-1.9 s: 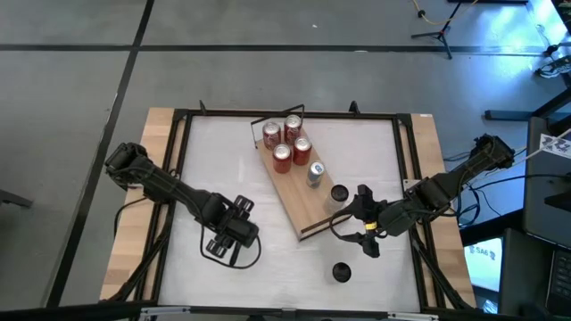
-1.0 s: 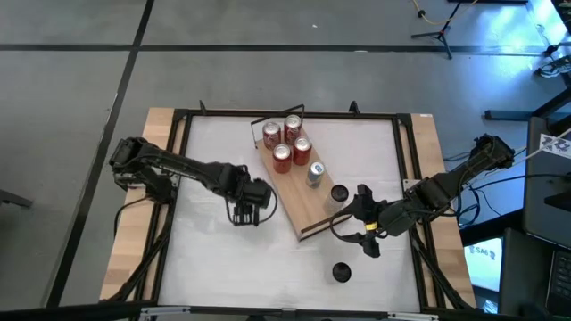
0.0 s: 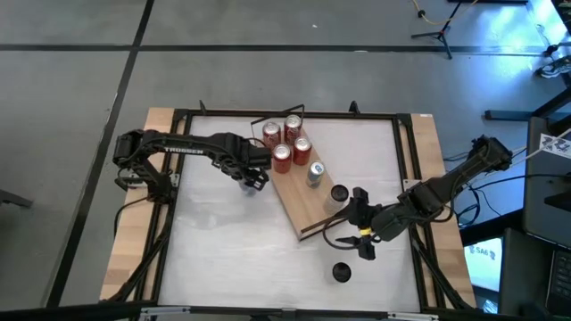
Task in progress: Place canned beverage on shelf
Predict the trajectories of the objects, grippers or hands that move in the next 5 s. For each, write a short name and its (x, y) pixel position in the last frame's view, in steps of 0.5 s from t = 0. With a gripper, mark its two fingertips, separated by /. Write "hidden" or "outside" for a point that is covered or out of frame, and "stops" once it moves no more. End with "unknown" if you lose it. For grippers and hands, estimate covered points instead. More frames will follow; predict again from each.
robot's left gripper: (239, 175)/(250, 181) (240, 175)/(252, 180) (240, 175)/(252, 180) (239, 176)/(253, 182) (239, 176)/(253, 182) (241, 175)/(254, 182) (240, 174)/(257, 184) (242, 169)/(254, 185) (247, 168)/(249, 187) stops

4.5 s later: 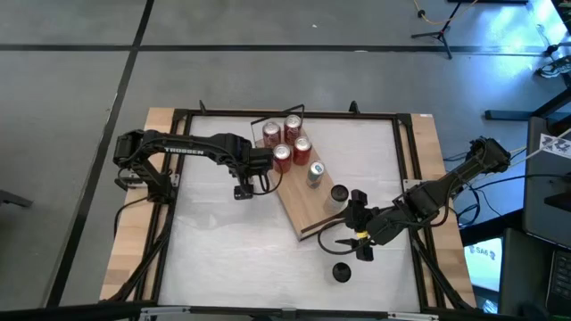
slim silver can: (249, 185) (249, 185) (249, 185) (254, 183) (268, 178) (279, 178) (290, 179) stops
robot's left gripper: (248, 167)/(249, 188) (249, 168)/(246, 188) (249, 171)/(246, 185) (248, 172)/(247, 185) (263, 167)/(261, 181) (275, 160)/(273, 175) (285, 166)/(283, 179) (290, 167)/(288, 180) stops

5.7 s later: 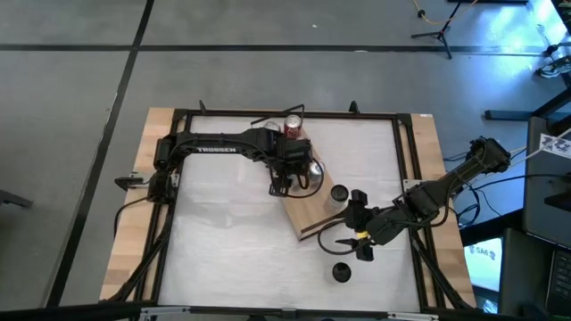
robot's left gripper: (293, 166)/(290, 180) (295, 166)/(292, 180) (290, 169)/(287, 183) (290, 169)/(287, 183) (292, 168)/(290, 183) (293, 166)/(290, 184) (292, 162)/(289, 182) (291, 158)/(289, 179) (286, 153)/(285, 175) (287, 157)/(285, 179) (291, 157)/(288, 179)
robot's right gripper: (336, 241)/(335, 218) (336, 241)/(335, 218) (336, 241)/(335, 218) (336, 241)/(335, 218) (336, 241)/(335, 218) (336, 241)/(335, 218) (336, 241)/(335, 218) (336, 241)/(335, 218) (341, 252)/(338, 230) (338, 248)/(339, 224) (327, 207)/(336, 188)

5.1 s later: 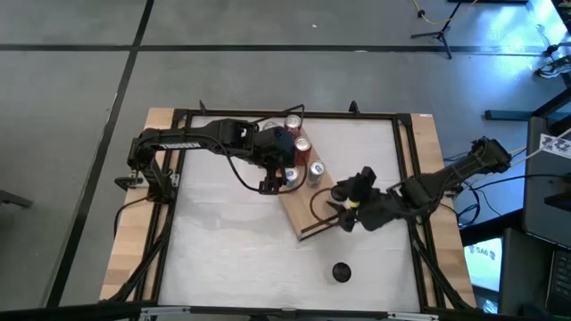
robot's left gripper: (291, 157)/(288, 179) (291, 157)/(288, 179) (291, 157)/(288, 179) (291, 157)/(288, 179) (291, 157)/(289, 179) (291, 157)/(289, 179) (291, 157)/(289, 179) (293, 162)/(290, 185) (295, 168)/(291, 191) stops

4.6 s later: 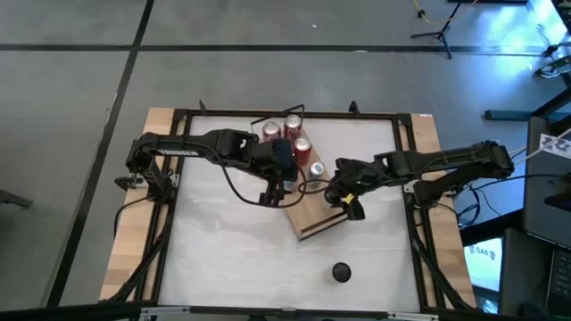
clear bottle with black cap: (337, 273) (337, 273) (337, 273) (337, 273) (337, 273) (337, 273) (337, 273) (337, 273) (337, 273) (337, 273) (327, 265)
robot's left gripper: (296, 169)/(291, 191) (296, 169)/(291, 191) (296, 169)/(291, 191) (296, 169)/(291, 191) (295, 169)/(291, 192) (294, 173)/(290, 196) (297, 183)/(291, 207) (299, 188)/(294, 211) (299, 187)/(294, 211) (300, 187)/(294, 211) (299, 179)/(295, 203)
robot's right gripper: (331, 205)/(328, 189) (332, 206)/(329, 187) (331, 207)/(328, 182) (328, 206)/(324, 181) (338, 229)/(326, 205) (347, 257)/(336, 228) (345, 282)/(337, 252) (342, 285)/(335, 257) (342, 285)/(335, 258) (339, 284)/(334, 262) (335, 280)/(331, 263)

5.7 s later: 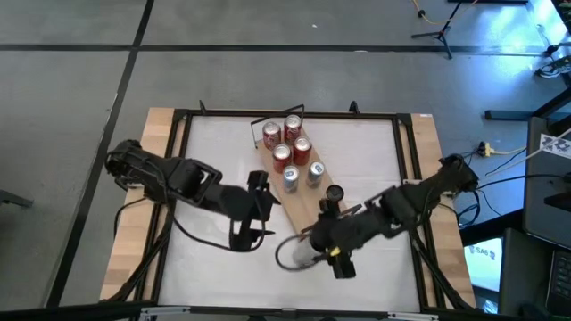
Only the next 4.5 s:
clear bottle with black cap: (310, 251) (296, 223) (287, 211) (285, 209) (285, 210) (283, 213) (282, 215) (284, 214) (289, 213) (290, 212)
robot's left gripper: (281, 204)/(275, 230) (276, 199)/(278, 226) (280, 195)/(283, 222) (279, 193)/(283, 220) (281, 196)/(286, 222) (277, 196)/(280, 222) (252, 184)/(255, 208) (265, 194)/(259, 216) (288, 204)/(284, 227) (301, 203)/(299, 226)
robot's right gripper: (314, 258)/(311, 237) (301, 231)/(300, 211) (289, 217)/(288, 197) (288, 218)/(286, 198) (288, 218)/(287, 198) (288, 219)/(286, 198) (289, 220)/(287, 199) (289, 219)/(287, 199) (293, 219)/(294, 200) (294, 219)/(295, 201)

